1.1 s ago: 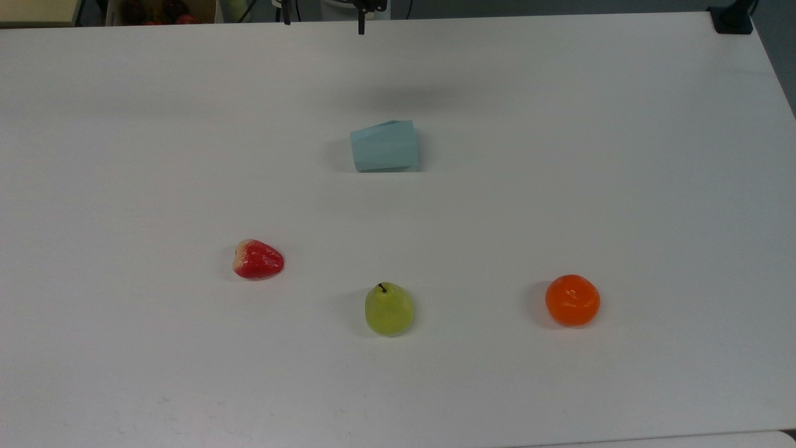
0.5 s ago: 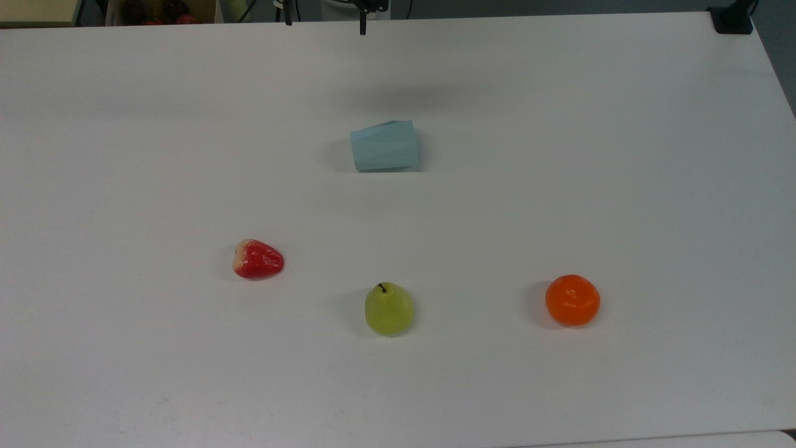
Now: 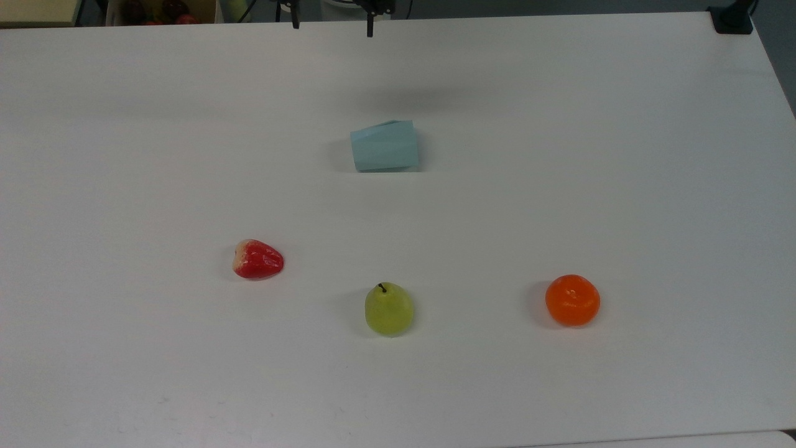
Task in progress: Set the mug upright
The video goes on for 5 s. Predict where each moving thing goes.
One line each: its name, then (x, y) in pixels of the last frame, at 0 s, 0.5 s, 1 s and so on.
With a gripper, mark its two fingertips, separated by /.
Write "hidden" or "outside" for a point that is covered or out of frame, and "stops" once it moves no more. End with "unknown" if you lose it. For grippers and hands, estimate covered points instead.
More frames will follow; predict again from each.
light teal faceted mug: (386, 146) (386, 146) (386, 146) (386, 146) (386, 146) (385, 145) (384, 144) (389, 138) (400, 126) (418, 124) (433, 136)
black two-finger gripper: (296, 27)/(369, 36) (386, 22)/(457, 24) (410, 46)/(467, 55) (414, 78)/(455, 98) (403, 111)/(435, 133) (383, 129)/(407, 145) (380, 134)/(388, 139) (380, 127)/(387, 132) (386, 114)/(393, 118) (399, 118)/(406, 120) (411, 144)/(419, 141)

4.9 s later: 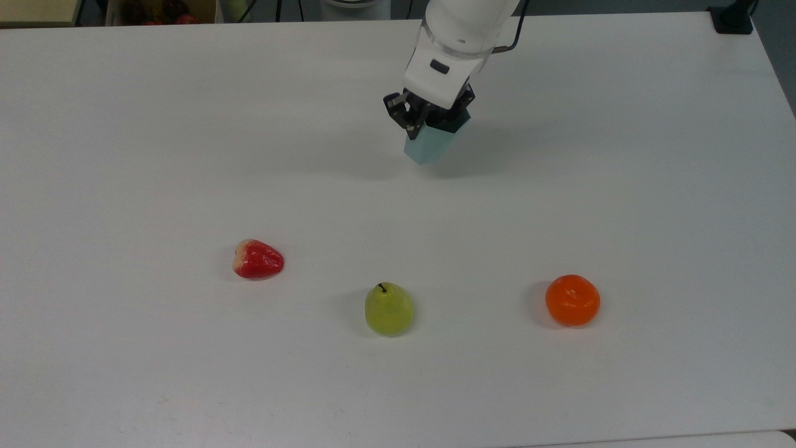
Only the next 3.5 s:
light teal faceted mug: (434, 132) (427, 153) (437, 157) stops
black two-finger gripper: (412, 138)/(419, 136) (410, 170)/(417, 165) (421, 179)/(427, 172) (413, 176)/(429, 166) (391, 165)/(433, 146) (344, 108)/(413, 98) (287, 27)/(366, 27) outside

